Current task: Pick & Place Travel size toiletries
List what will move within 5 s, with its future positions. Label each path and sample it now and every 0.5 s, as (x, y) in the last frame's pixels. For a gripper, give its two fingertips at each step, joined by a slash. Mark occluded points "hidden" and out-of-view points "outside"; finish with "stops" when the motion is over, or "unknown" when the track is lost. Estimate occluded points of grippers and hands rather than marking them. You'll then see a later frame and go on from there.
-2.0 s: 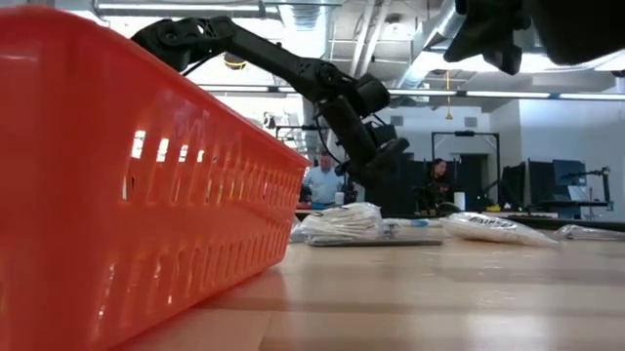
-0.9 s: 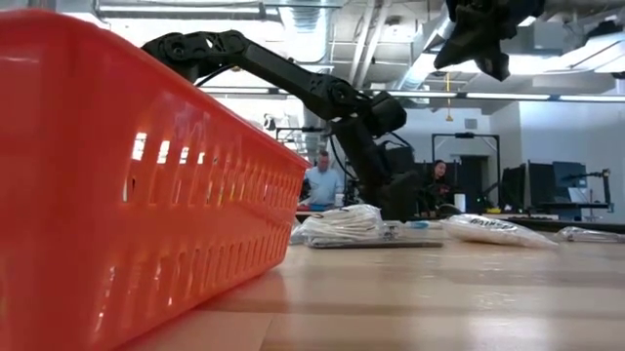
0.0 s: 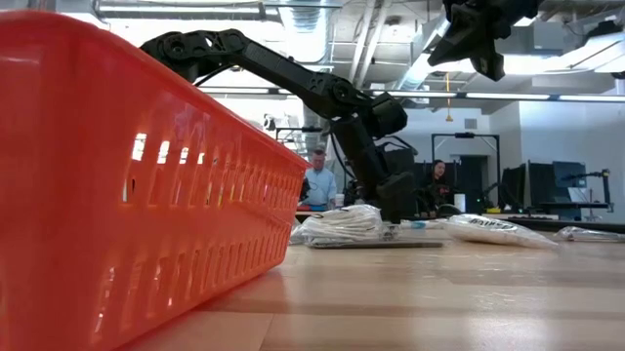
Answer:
wrapped blue and white toothbrush: (416, 225) (416, 199) (416, 225) (416, 225) (416, 225) (416, 227) (416, 228) (416, 228) (416, 228) (418, 203) (405, 143)
robot's left gripper: (395, 217)/(395, 217) (399, 172)/(399, 172) (399, 149)/(399, 149) (385, 187)/(397, 183) (392, 204)/(412, 197) (388, 220)/(406, 214) (412, 192)/(429, 184) (394, 212)/(414, 207) (389, 236)/(406, 236) (391, 227)/(392, 227) (397, 128)/(398, 127)
robot's right gripper: (429, 66)/(429, 66) (426, 55)/(426, 55) (428, 47)/(428, 47) (428, 46)/(428, 46) (428, 45)/(428, 45) (425, 41)/(425, 41) (426, 42)/(426, 42) (427, 41)/(427, 41) (427, 41)/(427, 41) (428, 37)/(428, 37) (427, 33)/(427, 33)

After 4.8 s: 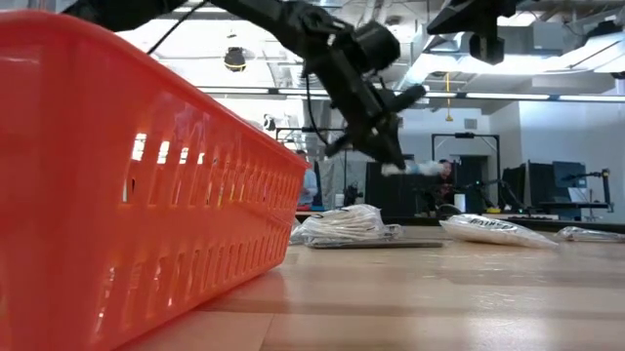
wrapped blue and white toothbrush: (416, 169) (390, 105) (337, 45) hidden hidden hidden hidden hidden hidden hidden hidden
robot's left gripper: (398, 165)/(399, 165) (377, 101)/(378, 101) (310, 31)/(312, 30) outside outside outside outside outside outside outside (297, 18)/(302, 9)
robot's right gripper: (428, 34)/(428, 34) (422, 23)/(422, 23) outside outside outside outside outside outside outside outside (450, 44)/(450, 44)

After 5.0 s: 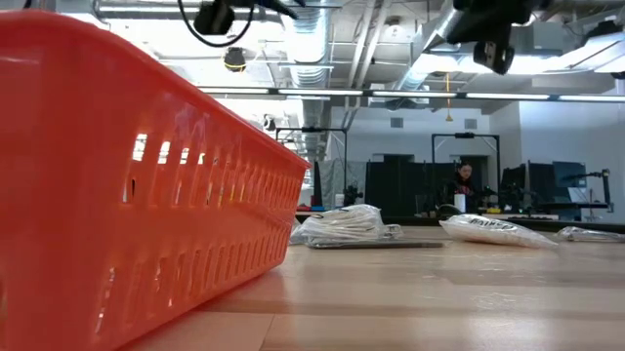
white vanity pack bag: (262, 228) (262, 228) (262, 228) (262, 228) (262, 228) (263, 228) (268, 226) (271, 220) (267, 189) (247, 98) (225, 22)
clear bag of cotton swabs: (346, 224) (346, 224) (346, 224) (346, 224) (346, 224) (348, 224) (356, 224) (361, 224) stops
robot's left gripper: (297, 18)/(302, 9) (227, 116)/(234, 112) (203, 177)/(217, 171) (179, 208)/(216, 191) (174, 228)/(207, 212) (200, 224)/(226, 206) (228, 205)/(240, 195) (239, 195)/(240, 195) (263, 142)/(263, 142) (253, 60)/(253, 59) outside
robot's right gripper: (450, 44)/(450, 44) (476, 71)/(476, 71) (473, 70)/(473, 70) (465, 71)/(465, 71) (463, 72)/(463, 72) (460, 70)/(460, 70) (460, 71)/(460, 71) (460, 71)/(460, 71) (460, 71)/(460, 71) (458, 70)/(458, 70) (453, 68)/(453, 68)

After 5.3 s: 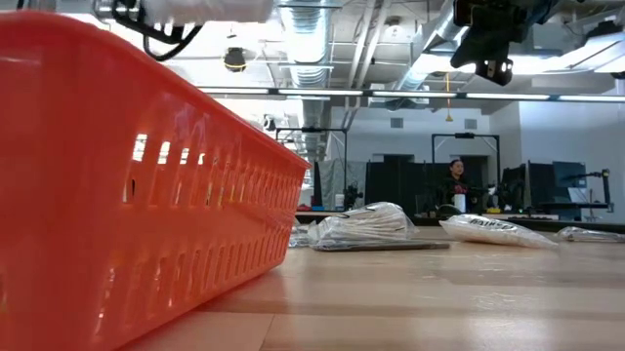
white vanity pack bag: (207, 0) (174, 2) (197, 41) (162, 76) (139, 124) (122, 171) (117, 185) (112, 192) stops
robot's left gripper: outside outside outside outside (172, 32)/(172, 32) (140, 81)/(140, 81) (159, 103)/(159, 103) (146, 101)/(147, 100) (119, 110)/(156, 84) (204, 61)/(228, 37) (260, 90)/(270, 76)
robot's right gripper: (452, 67)/(452, 67) (448, 63)/(448, 63) (449, 62)/(449, 62) (446, 63)/(446, 63) (444, 65)/(444, 65) (444, 65)/(444, 65) (444, 65)/(444, 65) (444, 66)/(444, 66) (444, 66)/(444, 66) (444, 66)/(444, 66) (439, 61)/(439, 61)

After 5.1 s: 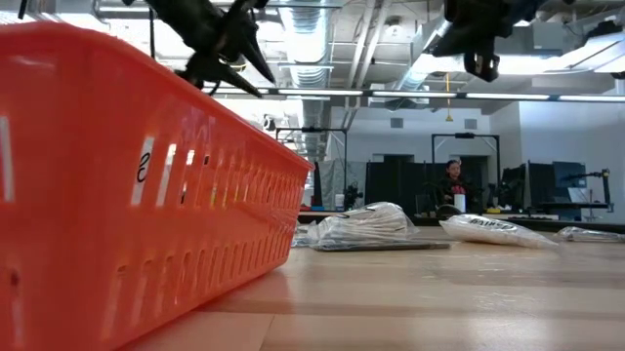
robot's left gripper: (263, 96)/(273, 84) (286, 135)/(294, 124) (302, 120)/(303, 118) (304, 117)/(304, 117) (306, 117)/(307, 117) stops
robot's right gripper: (433, 56)/(433, 56) (372, 66)/(372, 66) (339, 89)/(339, 89) (339, 131)/(339, 131) (346, 140)/(346, 140) (356, 160)/(356, 160) (347, 167)/(347, 167) (348, 168)/(348, 168) (343, 200)/(343, 200) (347, 198)/(347, 198) (358, 186)/(358, 186)

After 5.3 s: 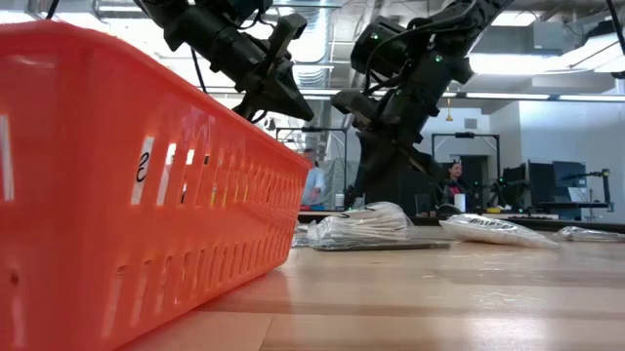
robot's right gripper: (358, 192)/(358, 192) (347, 207)/(347, 207) (371, 227)/(371, 227) (346, 204)/(346, 204) (343, 219)/(343, 219) (345, 220)/(345, 220) (348, 222)/(348, 222) (352, 234)/(352, 234) (354, 235)/(354, 235) stops

